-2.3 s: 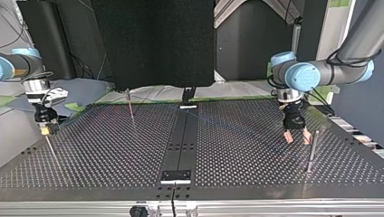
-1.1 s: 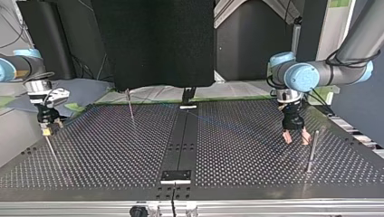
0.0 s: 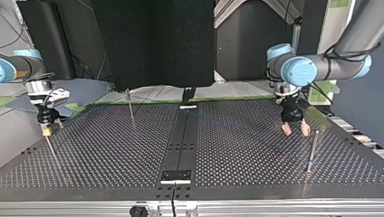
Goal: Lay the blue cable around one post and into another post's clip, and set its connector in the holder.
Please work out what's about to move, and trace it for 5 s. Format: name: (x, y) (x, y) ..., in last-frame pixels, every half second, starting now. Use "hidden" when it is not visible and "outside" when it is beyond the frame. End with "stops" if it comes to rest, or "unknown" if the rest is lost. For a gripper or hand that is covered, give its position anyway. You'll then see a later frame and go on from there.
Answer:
robot's left gripper: (295, 127) (298, 121) (298, 107) (306, 109) (333, 120) (329, 134) (345, 140) (321, 119) (316, 106) (322, 101) (335, 102)

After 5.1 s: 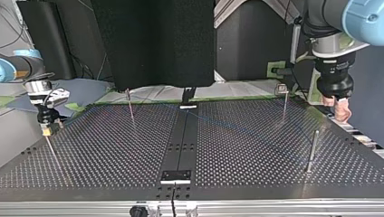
robot's left gripper: (336, 102) (337, 102) (337, 102) (337, 102) (337, 102) (318, 98) (265, 87) (247, 69) (234, 46) (228, 23) (225, 29)

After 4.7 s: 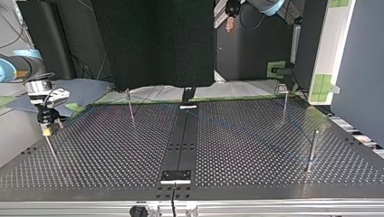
robot's left gripper: (231, 18) (220, 37) (210, 49) (215, 54) (216, 59) (214, 63) (212, 67) (214, 65) stops

